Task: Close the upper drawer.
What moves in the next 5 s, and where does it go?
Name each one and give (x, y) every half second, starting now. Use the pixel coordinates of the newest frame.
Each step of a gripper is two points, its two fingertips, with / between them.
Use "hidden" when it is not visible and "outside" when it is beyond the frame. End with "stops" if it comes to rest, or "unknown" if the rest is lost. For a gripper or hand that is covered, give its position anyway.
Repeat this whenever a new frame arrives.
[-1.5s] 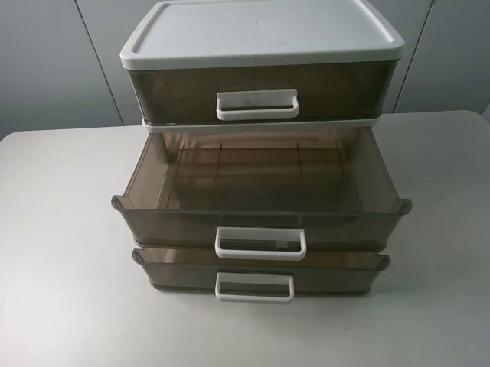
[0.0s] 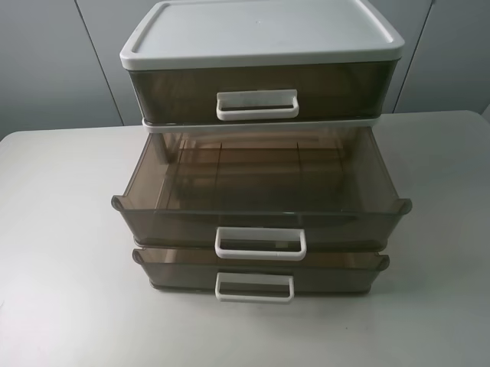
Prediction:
translucent brown drawer with white handle: (261, 189) (261, 189) (261, 189) (261, 189) (261, 189) (261, 189) (262, 186) (265, 175) (263, 166) (262, 159) (261, 155)
black robot gripper: outside outside (369, 103)/(375, 83) (291, 206)/(293, 191) (266, 248)/(266, 235) (266, 253)/(266, 241) (267, 247)/(267, 234) (267, 224)/(267, 212) (261, 208)/(261, 196) (256, 192)/(255, 180) (252, 184)/(253, 172)

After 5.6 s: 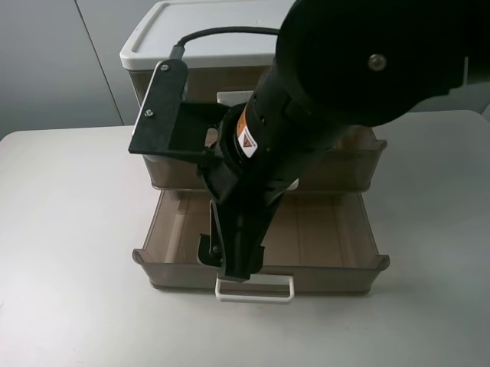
black robot gripper: (235, 188)/(237, 176) (262, 203)/(264, 190) (267, 185)/(269, 173) (264, 181)/(266, 169) (258, 177)/(260, 165) (252, 173)/(254, 161) (246, 171)/(248, 158) (252, 170)/(254, 157) (253, 167)/(255, 155) (249, 165)/(251, 153) (265, 157)/(268, 144)

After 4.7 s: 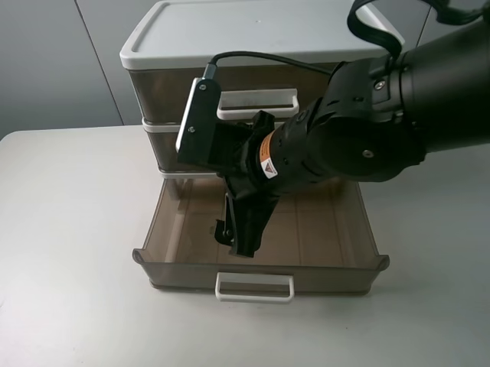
black robot gripper: (247, 164)/(250, 152) (274, 154)/(278, 140) (295, 145)/(299, 130) outside outside outside outside outside outside outside outside

